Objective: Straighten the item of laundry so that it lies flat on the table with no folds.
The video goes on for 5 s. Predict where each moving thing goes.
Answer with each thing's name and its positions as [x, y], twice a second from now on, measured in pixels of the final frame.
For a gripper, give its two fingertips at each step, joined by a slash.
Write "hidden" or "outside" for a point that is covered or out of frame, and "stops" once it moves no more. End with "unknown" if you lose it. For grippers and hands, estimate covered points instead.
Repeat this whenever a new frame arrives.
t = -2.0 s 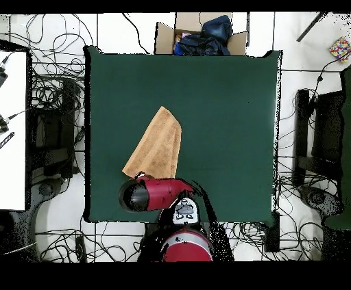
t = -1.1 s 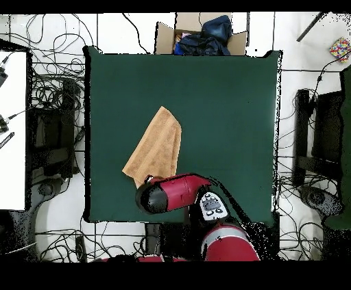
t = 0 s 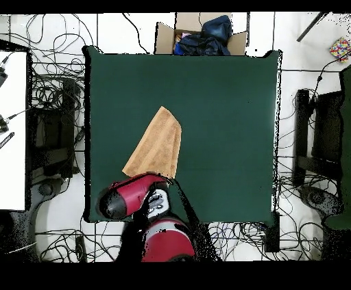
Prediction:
gripper: [127, 186]/[136, 187] [117, 187]/[118, 187] [117, 180]/[117, 180] [118, 169]/[118, 169] [124, 166]/[124, 166] [135, 167]/[135, 167] [135, 166]/[135, 166] stops

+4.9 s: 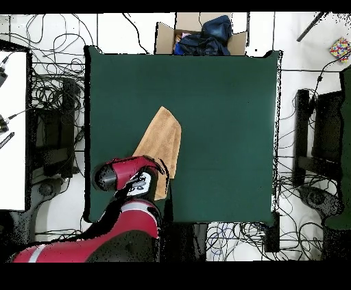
tan towel: [155, 156] [155, 156] [155, 156] [155, 156] [155, 156] [154, 156] [142, 154] [129, 151] [125, 150] stops
gripper: [132, 166]/[132, 166] [132, 166]/[132, 166] [132, 165]/[132, 165] [132, 165]/[132, 165] [131, 165]/[131, 165] [128, 164]/[128, 164] [101, 156]/[101, 156] [82, 148]/[82, 148] [73, 166]/[73, 166] [85, 187]/[85, 187] [87, 189]/[87, 189]

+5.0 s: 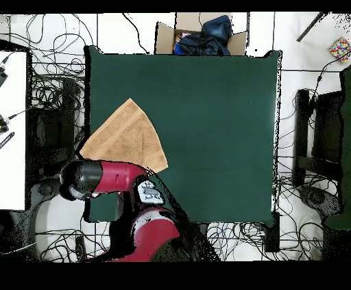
gripper: [89, 187]/[89, 187] [87, 195]/[87, 195] [110, 196]/[110, 196] [123, 181]/[123, 181] [132, 173]/[132, 173] [146, 174]/[146, 174] [149, 169]/[149, 169] [147, 164]/[147, 164] stops

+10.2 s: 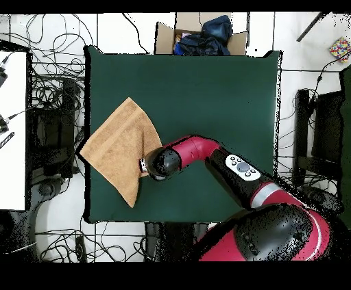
tan towel: [125, 150] [125, 150] [126, 149] [130, 146] [135, 144] stops
gripper: [146, 164]/[146, 164] [146, 164]/[146, 164] [150, 160]/[150, 160] [163, 149]/[163, 149] [171, 141]/[171, 141] [172, 139]/[172, 139] [173, 138]/[173, 138] [179, 133]/[179, 133] [187, 125]/[187, 125] [192, 125]/[192, 125] [186, 129]/[186, 129]

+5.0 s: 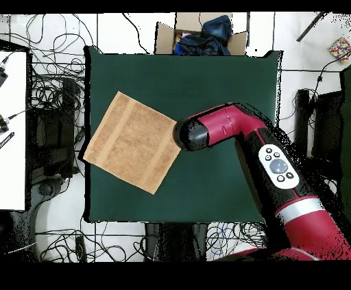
gripper: [190, 127]/[190, 127] [173, 140]/[173, 140] [161, 151]/[161, 151] [157, 153]/[157, 153] [157, 155]/[157, 155] [157, 155]/[157, 155] [157, 156]/[157, 156] [157, 156]/[157, 156] [157, 156]/[157, 156] [156, 156]/[156, 156] [151, 159]/[151, 159]

